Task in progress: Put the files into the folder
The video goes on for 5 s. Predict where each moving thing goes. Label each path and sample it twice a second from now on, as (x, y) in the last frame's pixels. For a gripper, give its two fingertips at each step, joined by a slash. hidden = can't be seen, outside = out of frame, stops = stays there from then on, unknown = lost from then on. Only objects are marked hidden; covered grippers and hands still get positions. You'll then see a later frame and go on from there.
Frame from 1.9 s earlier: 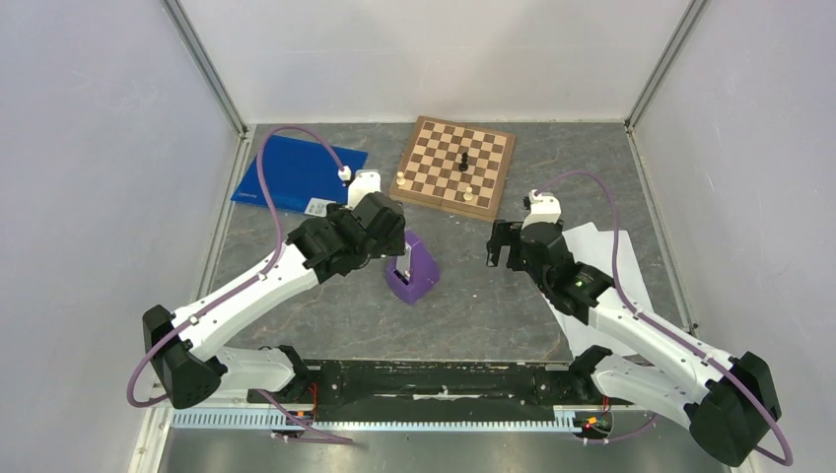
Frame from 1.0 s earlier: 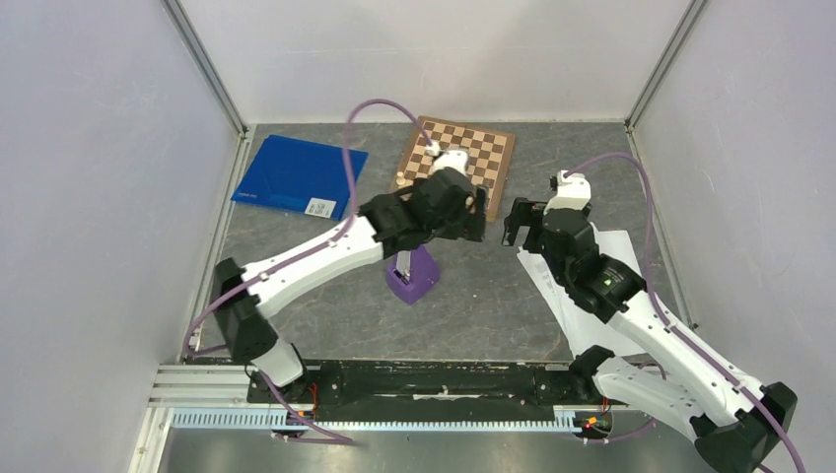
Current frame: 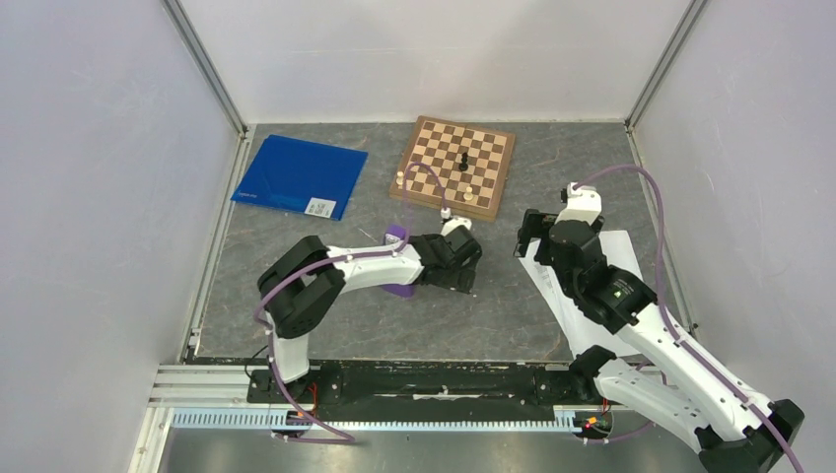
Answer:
purple metronome: (401, 263) (340, 254) (289, 259) (257, 267) (244, 276) (243, 277) hidden (243, 277) stops
robot's left gripper: (431, 274)/(464, 283) (373, 266)/(406, 259) (329, 279)/(357, 259) (288, 286)/(311, 259) (274, 299)/(293, 270) (301, 265)/(327, 240) (328, 213)/(356, 206) (323, 201)/(342, 206) (325, 203)/(342, 209) stops
robot's right gripper: (520, 230)/(562, 234) (512, 240)/(553, 241) (505, 243)/(545, 244) (499, 247)/(538, 245) (499, 256)/(538, 253) (498, 256)/(537, 253) (491, 255)/(528, 251) (490, 255)/(527, 252) (492, 257)/(529, 254) stops

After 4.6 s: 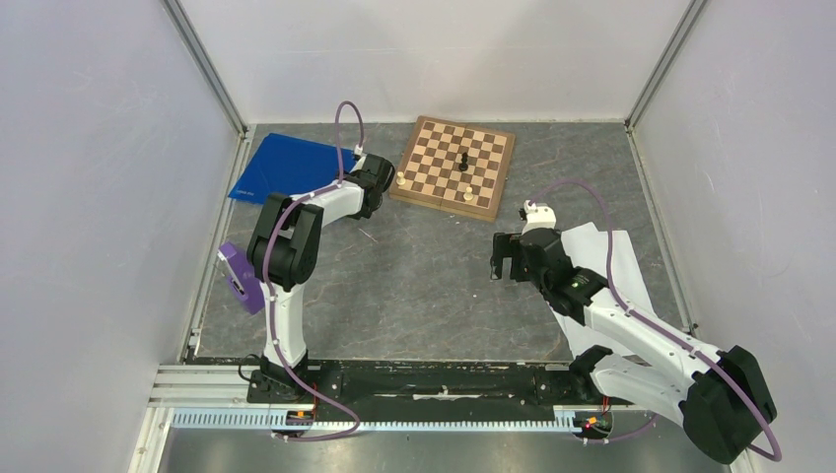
blue folder: (298, 176) (296, 175) (294, 174) (297, 170) (321, 183) (330, 204) (332, 226) (331, 231) (356, 241) (388, 250) (386, 270)
robot's left gripper: (324, 206)/(338, 211) (322, 207)/(335, 212) (319, 210)/(326, 213) (321, 199)/(321, 199) (333, 200)/(333, 200) (345, 262)/(345, 262) (343, 281)/(343, 281) (344, 283)/(344, 283) (345, 263)/(363, 263) (346, 224)/(371, 218) (341, 238)/(361, 226)
robot's right gripper: (492, 259)/(530, 256) (494, 260)/(531, 258) (497, 265)/(534, 263) (499, 266)/(535, 264) (473, 241)/(508, 239) (434, 235)/(464, 238) (402, 234)/(428, 244) (389, 224)/(408, 235) (400, 225)/(400, 225) (424, 231)/(424, 231) (424, 265)/(424, 265)

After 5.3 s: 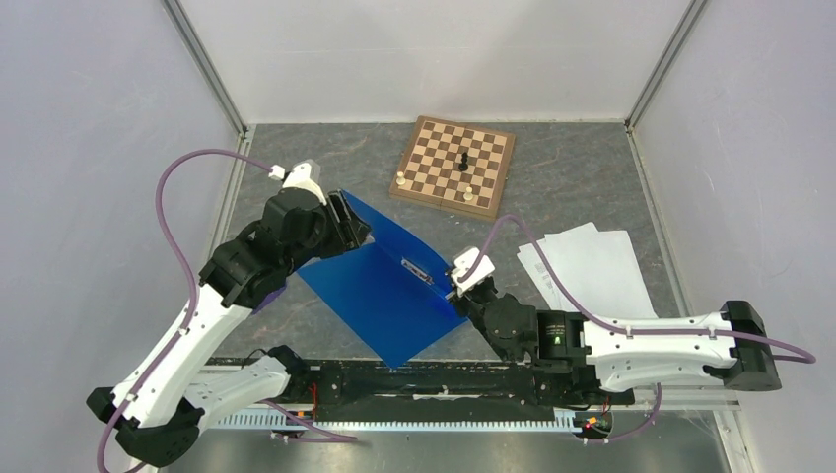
blue folder: (383, 280) (397, 278) (423, 260) (418, 272) (417, 276) (419, 275) (417, 289) (417, 290) (417, 286) (420, 289) (425, 292)
robot's left gripper: (347, 232)/(369, 226) (341, 241)/(363, 234) (322, 292)/(344, 278) (351, 260)/(371, 244) (356, 273)/(374, 260) (412, 280)/(430, 271) (403, 284)/(423, 276) (394, 293)/(412, 286) (400, 290)/(418, 282) (404, 295)/(420, 286) (401, 296)/(426, 284)
robot's right gripper: (444, 265)/(444, 265) (469, 266)/(469, 266) (484, 270)/(484, 270) (470, 274)/(471, 274) (470, 274)/(470, 274) (497, 283)/(497, 283) (511, 320)/(512, 320) (493, 300)/(523, 298) (464, 282)/(486, 277) (481, 303)/(497, 301) (481, 291)/(503, 286)

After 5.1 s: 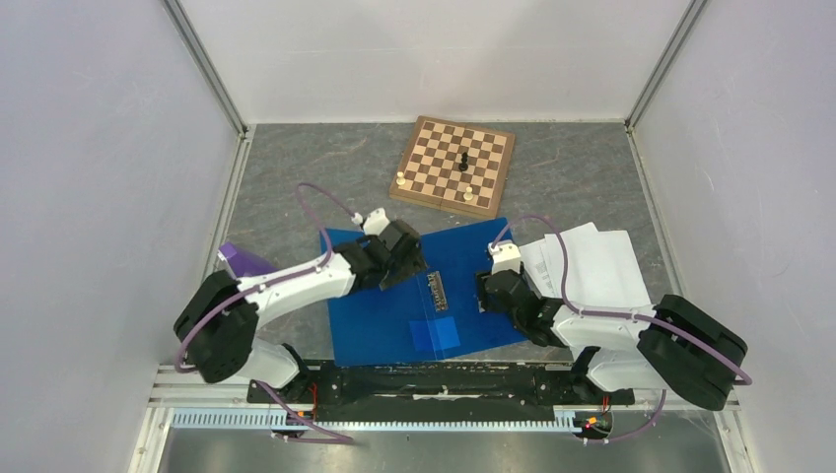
robot's left gripper: (399, 276)/(423, 264) (378, 283)/(398, 274) (382, 290)/(400, 279) (385, 291)/(400, 279) (386, 290)/(404, 276) (369, 287)/(398, 273) (361, 300)/(385, 288) (367, 310)/(391, 296) (373, 280)/(400, 263) (387, 279)/(417, 263) (394, 276)/(422, 260)
robot's right gripper: (479, 291)/(501, 285) (469, 292)/(491, 283) (443, 305)/(457, 296) (438, 308)/(446, 304) (438, 307)/(447, 302) (444, 295)/(454, 289) (440, 289)/(451, 281) (428, 288)/(446, 277) (440, 292)/(447, 286) (439, 294)/(445, 287) (431, 294)/(445, 282)

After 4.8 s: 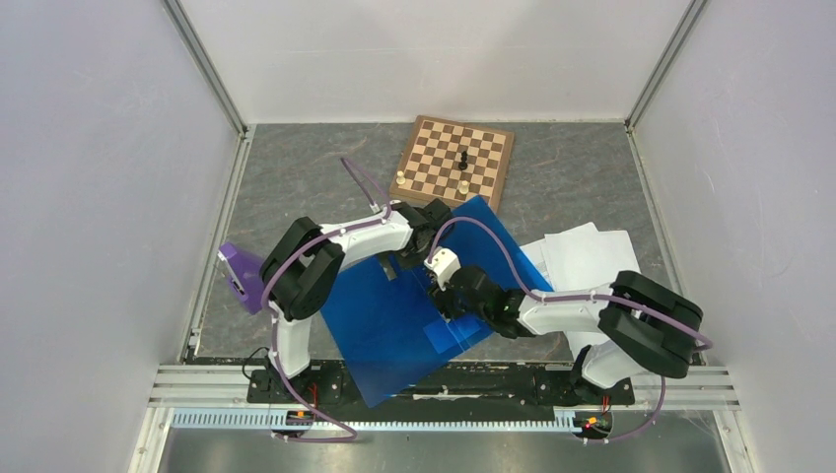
white chess piece: (464, 187) (464, 187) (464, 187) (464, 187) (464, 187) (464, 187) (461, 185) (459, 183) (458, 182) (456, 180) (450, 176)
robot's right gripper: (432, 302)/(446, 288) (441, 286)/(449, 281) (445, 297)/(451, 294) (447, 299)/(449, 298) (447, 298)/(449, 297) (450, 294)/(452, 294) (452, 292)/(454, 292) (465, 291)/(473, 291) (450, 287)/(456, 286) stops

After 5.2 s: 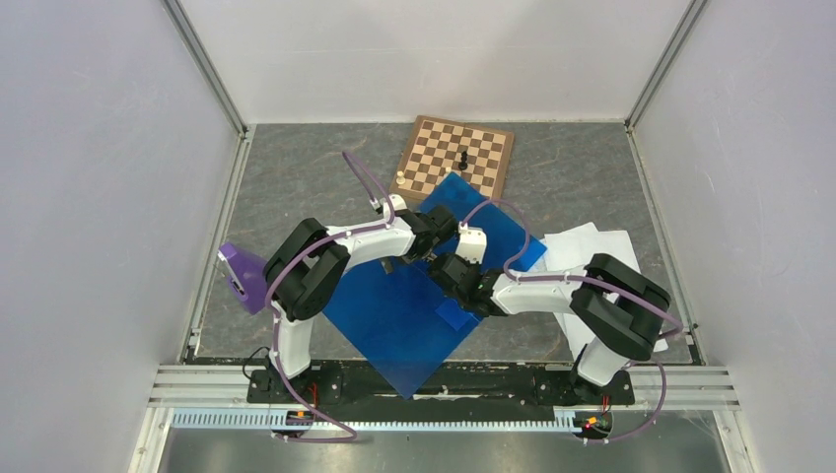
robot's left gripper: (387, 267)/(415, 252) (385, 264)/(413, 249) (384, 268)/(413, 254) (380, 276)/(410, 266) (389, 261)/(422, 257) (376, 244)/(409, 238) (362, 242)/(396, 234) (345, 243)/(379, 234) (354, 249)/(388, 241) (350, 257)/(384, 249) (349, 259)/(383, 252)
robot's right gripper: (455, 279)/(458, 279) (458, 274)/(460, 274) (451, 279)/(454, 280) (437, 296)/(450, 294) (440, 278)/(453, 270) (444, 293)/(449, 287) (421, 275)/(424, 271) (400, 259)/(408, 249) (419, 262)/(436, 246) (435, 270)/(450, 256) (433, 278)/(440, 271)

